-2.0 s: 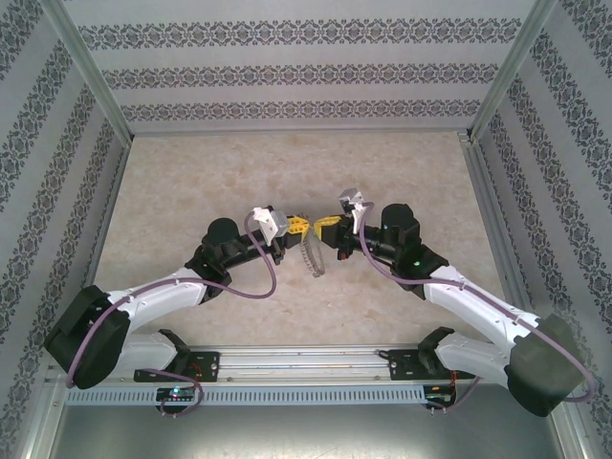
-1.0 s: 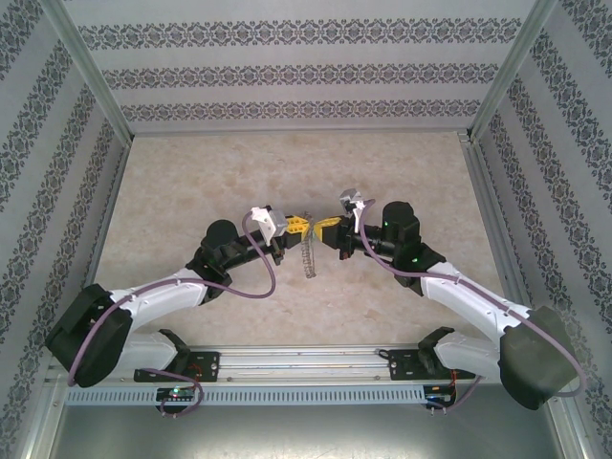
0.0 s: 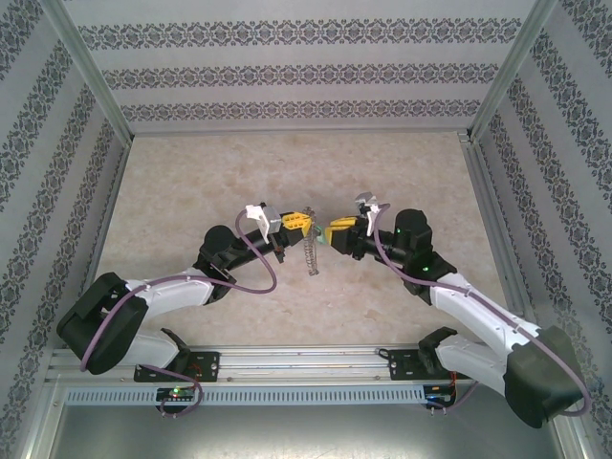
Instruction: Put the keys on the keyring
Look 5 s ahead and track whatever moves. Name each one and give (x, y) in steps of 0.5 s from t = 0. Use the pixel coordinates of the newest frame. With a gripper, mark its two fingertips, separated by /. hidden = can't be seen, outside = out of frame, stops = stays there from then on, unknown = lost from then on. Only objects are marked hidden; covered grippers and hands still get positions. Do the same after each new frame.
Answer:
robot's left gripper: (310, 220)/(310, 220) (311, 222)/(312, 222) (315, 223)/(315, 223) (314, 222)/(314, 223) (313, 218)/(313, 218) (312, 215)/(312, 215) (311, 213)/(311, 214) (297, 199)/(301, 206) (294, 188)/(301, 200) (295, 200)/(300, 212) (297, 204)/(301, 215)
robot's right gripper: (325, 230)/(331, 225) (324, 230)/(333, 221) (319, 227)/(326, 219) (319, 224)/(323, 218) (318, 220)/(323, 214) (315, 219)/(318, 214) (316, 216)/(316, 216) (318, 215)/(319, 215) (313, 198)/(313, 197) (317, 208)/(317, 208) (313, 213)/(313, 213)

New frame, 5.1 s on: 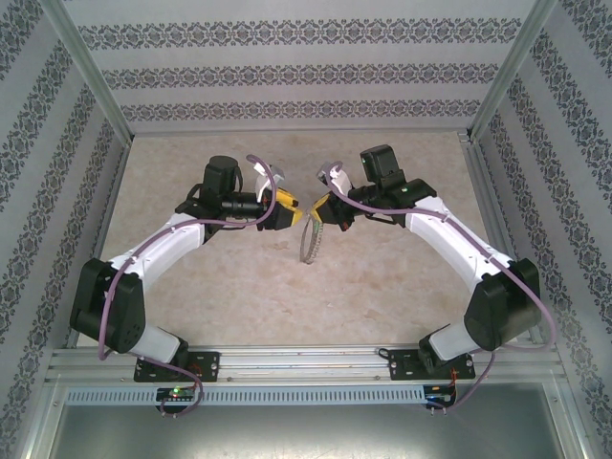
green-headed key: (316, 226) (313, 225) (313, 222) (314, 220) (315, 220) (314, 220) (311, 217) stops
robot's right gripper: (312, 213)/(312, 213) (310, 212)/(310, 212) (309, 211)/(309, 210) (310, 209)/(310, 209) (310, 207)/(310, 206) (329, 203)/(339, 192) (320, 229)/(333, 220) (308, 227)/(321, 218) (309, 219)/(313, 216) (308, 223)/(308, 223) (302, 224)/(302, 224)

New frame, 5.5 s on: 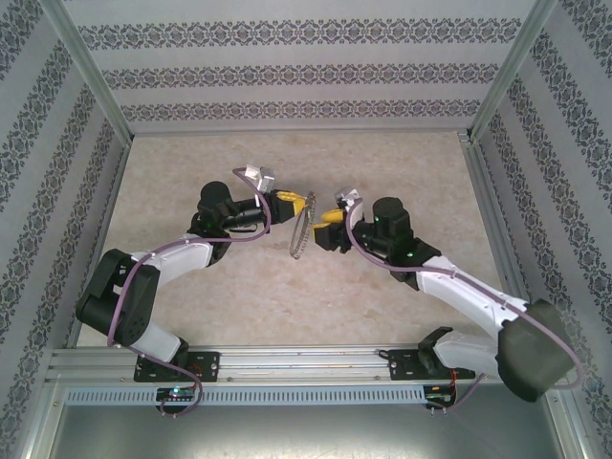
robot's left gripper: (304, 201)/(304, 201) (303, 201)/(303, 201) (301, 198)/(301, 198) (301, 196)/(301, 196) (301, 195)/(301, 195) (301, 195)/(301, 195) (301, 195)/(301, 195) (301, 195)/(301, 195) (301, 195)/(301, 195) (301, 194)/(301, 195) (296, 191)/(300, 196)
robot's right gripper: (310, 228)/(321, 218) (324, 213)/(347, 203) (325, 191)/(336, 190) (314, 190)/(317, 189) (309, 193)/(312, 191) (303, 200)/(305, 198) (303, 199)/(305, 197) (303, 197)/(306, 196) (305, 196)/(306, 195) stops

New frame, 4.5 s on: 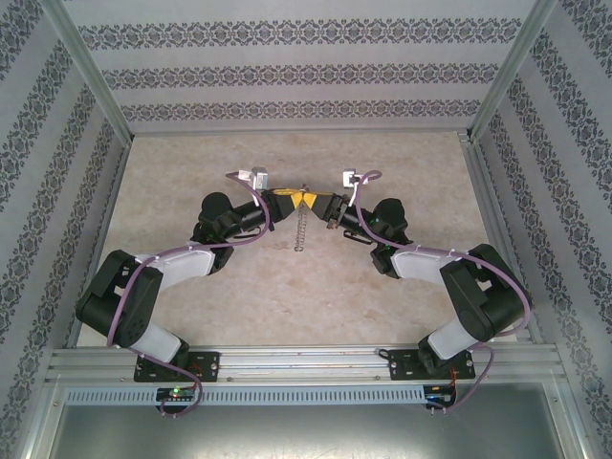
large metal keyring with small rings: (302, 218) (307, 222) (311, 226) (316, 229) (313, 233) stops
green-headed key: (306, 205) (311, 210) (317, 216) (322, 222) (320, 222) (318, 224) stops
robot's left gripper: (301, 194)/(301, 195) (296, 190)/(300, 195) (289, 186)/(296, 195) (300, 199)/(304, 208) (305, 207)/(308, 214) (308, 206)/(310, 213) (311, 205)/(313, 210) (311, 208)/(312, 212) (311, 211)/(312, 214) (311, 212)/(311, 212) (306, 211)/(306, 211)
robot's right gripper: (305, 196)/(306, 196) (309, 195)/(310, 195) (314, 202)/(314, 202) (318, 209)/(318, 209) (316, 212)/(316, 212) (315, 211)/(316, 211) (315, 212)/(315, 211) (315, 211)/(315, 211) (315, 212)/(315, 211) (318, 209)/(321, 204) (335, 219)/(346, 212)

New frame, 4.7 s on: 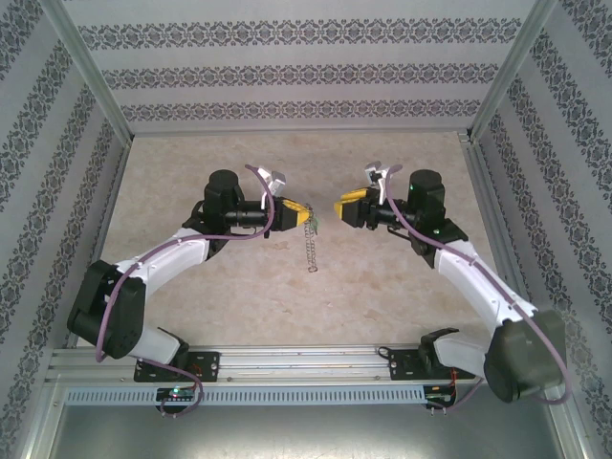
large metal keyring with small rings: (311, 237) (309, 234) (307, 231) (309, 227) (308, 232) (304, 233) (302, 226) stops
green-headed key: (315, 225) (314, 222) (314, 220) (314, 213) (315, 214) (313, 216) (310, 215) (310, 216) (310, 216) (310, 213) (309, 211)
robot's left gripper: (308, 214)/(308, 214) (305, 209)/(305, 209) (306, 207)/(306, 207) (306, 209)/(306, 209) (306, 209)/(306, 209) (307, 206)/(307, 206) (307, 204)/(307, 204) (307, 203)/(307, 203) (306, 200)/(306, 201) stops
robot's right gripper: (334, 206)/(341, 199) (325, 227)/(337, 220) (314, 228)/(327, 220) (306, 220)/(316, 213) (308, 225)/(308, 224) (304, 229)/(304, 228) (300, 228)/(300, 228) (308, 229)/(316, 222) (326, 209)/(334, 203) (318, 196)/(322, 195) (309, 197)/(313, 196)

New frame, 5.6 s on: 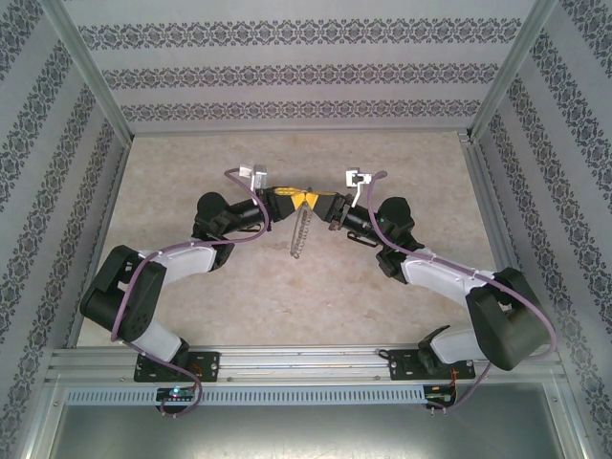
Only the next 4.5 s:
robot's right gripper: (307, 196)/(307, 196) (309, 195)/(309, 195) (318, 190)/(318, 190) (318, 191)/(318, 191) (315, 200)/(315, 200) stops

